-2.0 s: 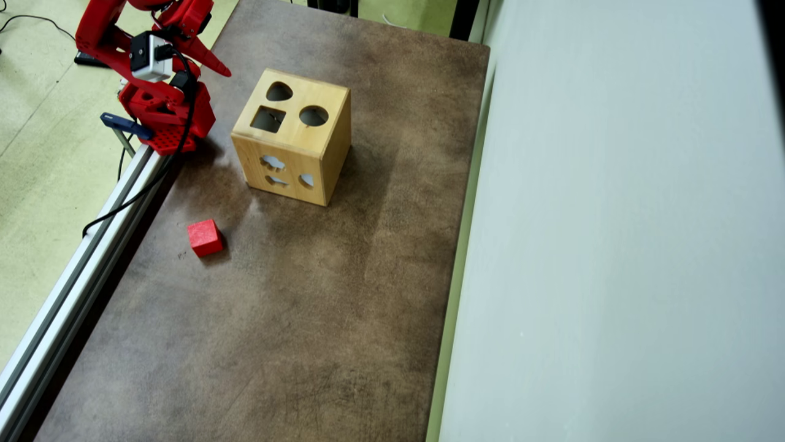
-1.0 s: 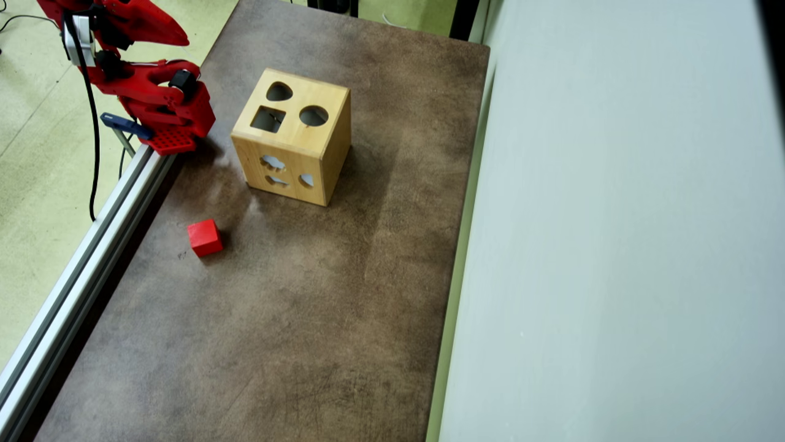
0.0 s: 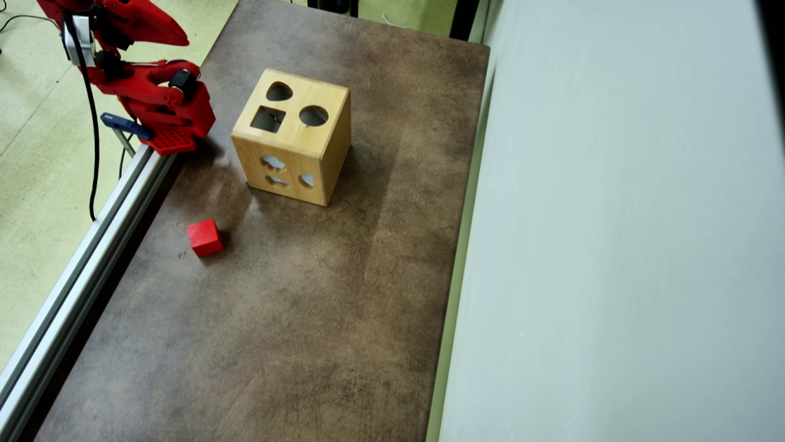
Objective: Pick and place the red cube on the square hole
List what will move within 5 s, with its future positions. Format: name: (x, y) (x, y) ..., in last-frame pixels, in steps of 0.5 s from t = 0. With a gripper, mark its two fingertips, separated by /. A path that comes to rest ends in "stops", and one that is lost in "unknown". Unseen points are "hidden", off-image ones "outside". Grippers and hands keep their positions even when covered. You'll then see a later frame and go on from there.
gripper: (193, 46)/(193, 45) (199, 57)/(199, 57) (170, 125)/(170, 125) (172, 158)/(172, 158) (173, 158)/(174, 158) (173, 158)/(174, 160) (171, 154)/(201, 197) (169, 151)/(203, 200) (173, 156)/(208, 209) (182, 172)/(221, 230) (181, 173)/(216, 234)

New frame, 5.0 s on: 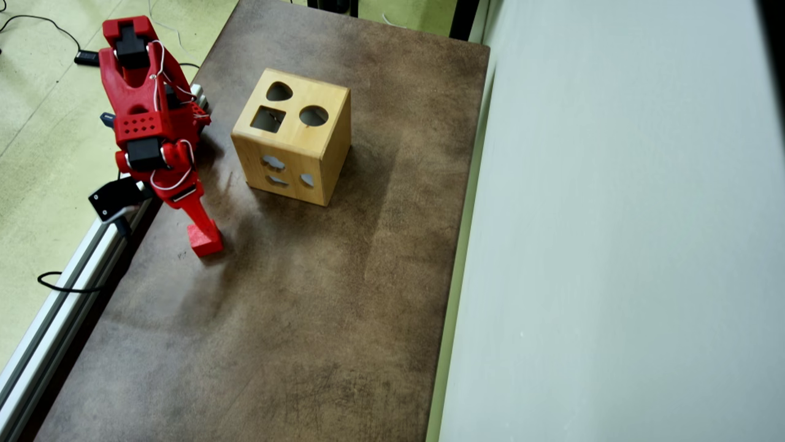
gripper: (181, 173)/(216, 234) (182, 191)/(209, 253) (190, 202)/(216, 262) (191, 206)/(217, 266) (192, 209)/(217, 269) (199, 233)/(215, 274) (201, 228)/(215, 261) (202, 228)/(215, 261) (202, 231)/(209, 249) stops

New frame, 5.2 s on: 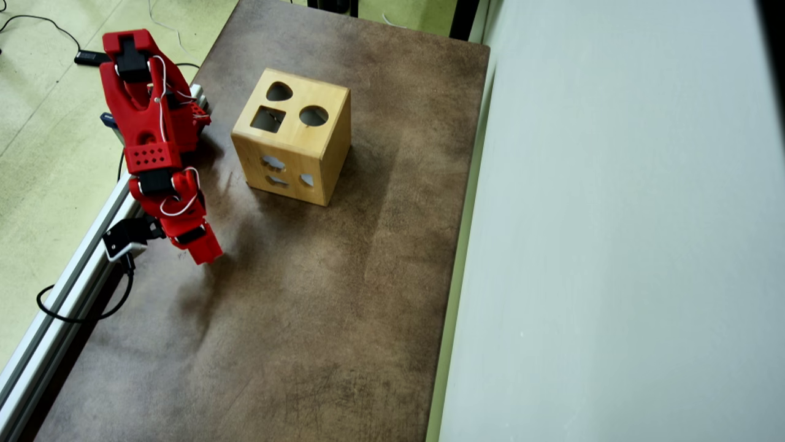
red cube: (205, 246) (189, 234) (174, 204) (200, 158) (253, 110) (263, 91) (263, 99) (264, 104) (267, 106) stops
gripper: (198, 235)/(204, 251) (185, 235)/(190, 249) (169, 214)/(171, 223) (189, 176)/(193, 176) (263, 124)/(277, 120) (251, 98)/(267, 97) (251, 106)/(267, 111) (253, 112)/(269, 118) stops

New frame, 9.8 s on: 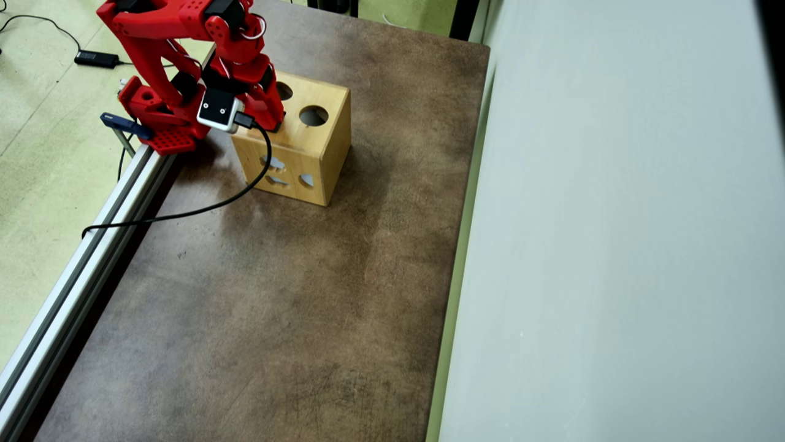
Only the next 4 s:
gripper: (251, 115)/(269, 120) (257, 117)/(275, 122) (259, 114)/(277, 119) (256, 116)/(274, 121) (256, 116)/(273, 121) (256, 116)/(273, 121) (253, 109)/(316, 127) (249, 103)/(326, 125) (249, 103)/(326, 125)

